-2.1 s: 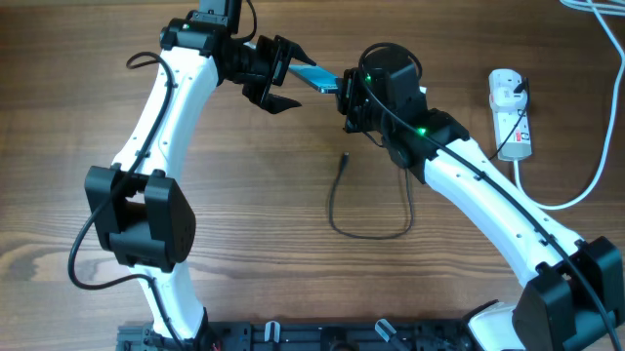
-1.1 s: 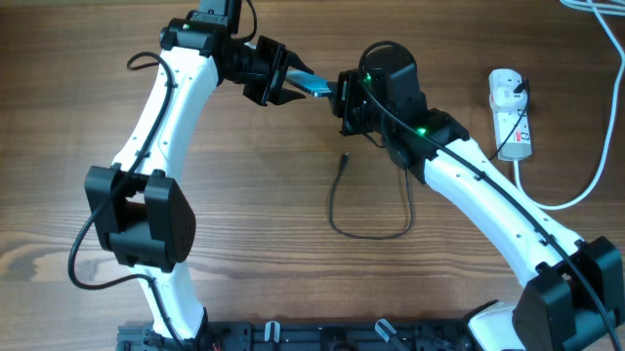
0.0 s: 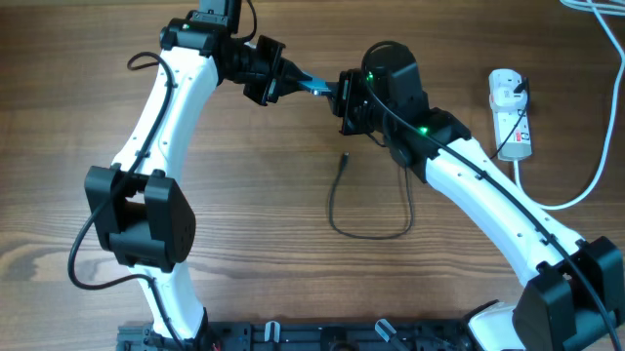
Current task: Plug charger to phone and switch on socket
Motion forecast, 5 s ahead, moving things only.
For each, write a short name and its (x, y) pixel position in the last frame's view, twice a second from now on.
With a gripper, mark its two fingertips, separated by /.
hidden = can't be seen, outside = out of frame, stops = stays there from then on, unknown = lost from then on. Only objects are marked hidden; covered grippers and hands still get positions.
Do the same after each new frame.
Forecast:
blue-screen smartphone: (311, 85) (311, 89) (286, 93) (258, 104) stops
robot's left gripper: (307, 86)/(309, 81) (305, 84)/(305, 83) (277, 85)/(277, 85) (246, 93)/(246, 92) stops
robot's right gripper: (328, 87)/(328, 88) (328, 67)/(325, 106) (357, 86)/(382, 124) (362, 157)/(378, 161) (337, 178)/(351, 180) (343, 166)/(353, 168) (340, 163)/(350, 165) (338, 164)/(347, 166) (341, 169)/(347, 171) stops

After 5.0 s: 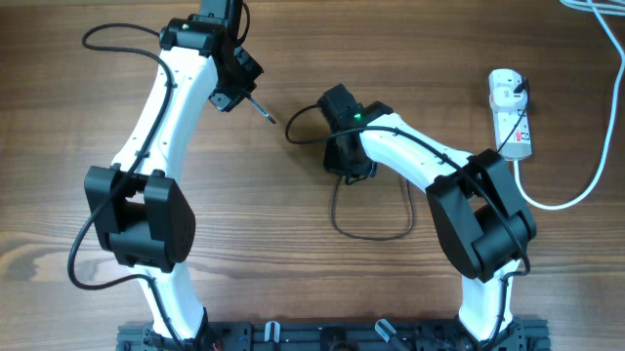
blue-screen smartphone: (257, 105) (290, 71) (319, 47) (319, 42) stops
black charger cable: (408, 181) (404, 174) (398, 165) (396, 156) (394, 151) stops
robot's left gripper: (244, 93)/(244, 93) (291, 66)/(291, 66) (321, 43)/(321, 43) (316, 36)/(316, 36) stops
robot's right gripper: (343, 170)/(344, 170) (330, 149)/(330, 149) (317, 141)/(317, 141) (319, 125)/(319, 125) (317, 117)/(318, 117) (319, 112)/(320, 112) (319, 112)/(320, 112) (319, 112)/(320, 112) (319, 112)/(320, 112) (321, 111)/(322, 111) (316, 114)/(316, 114)

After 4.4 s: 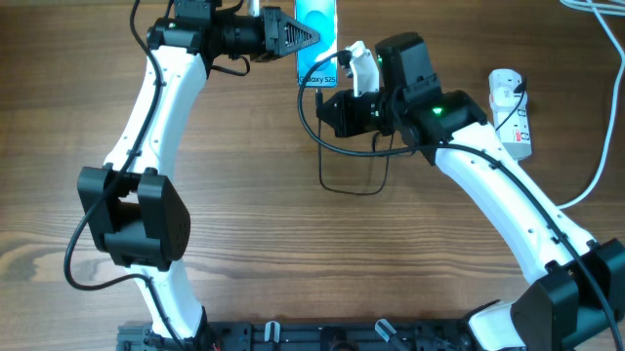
blue-screen smartphone: (316, 40) (316, 40) (316, 41) (316, 41) (315, 41) (315, 40) (313, 39) (308, 45) (301, 55) (299, 69) (316, 98)
black charger cable: (394, 149) (394, 149) (394, 149) (394, 149) (394, 149) (393, 149) (393, 148) (392, 150) (391, 152) (391, 156) (396, 167)
robot's left gripper: (316, 38)/(316, 38) (316, 38)/(316, 38) (316, 39)/(316, 39) (316, 39)/(316, 39) (316, 39)/(316, 39) (316, 40)/(316, 40) (314, 39)/(314, 39) (313, 39)/(313, 39) (312, 39)/(312, 39) (286, 71)/(286, 71) (319, 121)/(319, 121)
robot's right gripper: (320, 112)/(321, 112) (317, 113)/(318, 113) (317, 113)/(317, 113) (316, 111)/(317, 111) (317, 111)/(318, 111) (317, 111)/(317, 111) (316, 108)/(316, 108) (315, 106)/(316, 106) (307, 95)/(320, 92) (313, 128)/(356, 124) (327, 135)/(373, 133)

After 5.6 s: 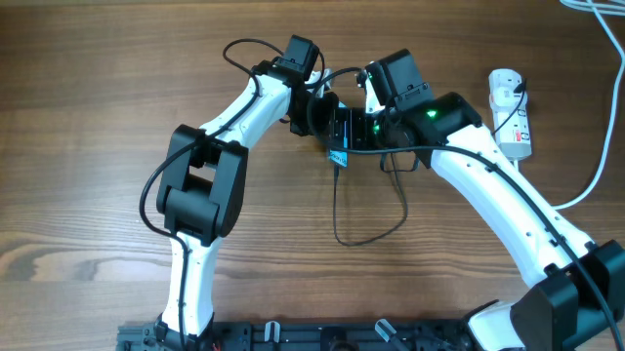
robot's left gripper: (339, 130)/(339, 130) (332, 130)/(341, 128) (318, 134)/(342, 130) (264, 106)/(307, 96) (230, 93)/(274, 79) stops
robot's right gripper: (328, 133)/(374, 133) (334, 129)/(381, 130) (347, 126)/(396, 130) (452, 106)/(496, 130) (536, 113)/(568, 151) (514, 106)/(546, 140) (564, 94)/(594, 136) (540, 109)/(567, 146) (533, 107)/(562, 142) (531, 112)/(559, 147) (527, 113)/(556, 146)

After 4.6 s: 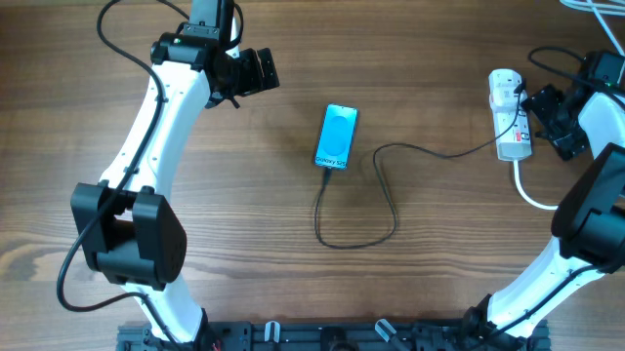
robot's right gripper: (531, 111)/(559, 146) (525, 114)/(555, 147) (524, 111)/(554, 143) (523, 111)/(553, 144) (518, 115)/(547, 147) (527, 117)/(562, 154) (511, 147)/(558, 178) (503, 162)/(542, 199) (469, 159)/(509, 186) (442, 175)/(493, 170) (437, 182)/(489, 171)

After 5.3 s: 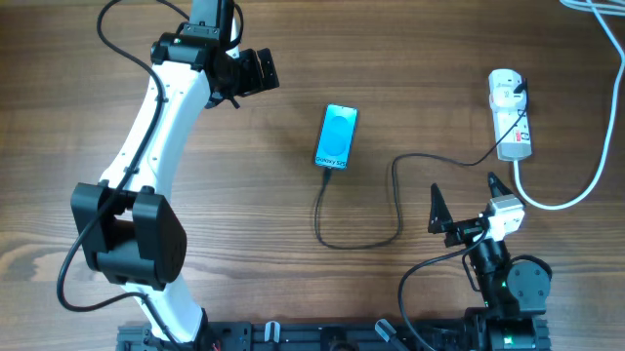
robot's left gripper: (229, 93)/(274, 79) (229, 93)/(274, 79) (229, 93)/(274, 79) (229, 93)/(274, 79) (224, 126)/(271, 117) (171, 175)/(223, 161) (166, 200)/(215, 184) (165, 191)/(212, 179) (151, 185)/(204, 179) (150, 182)/(203, 179) (151, 189)/(204, 185)

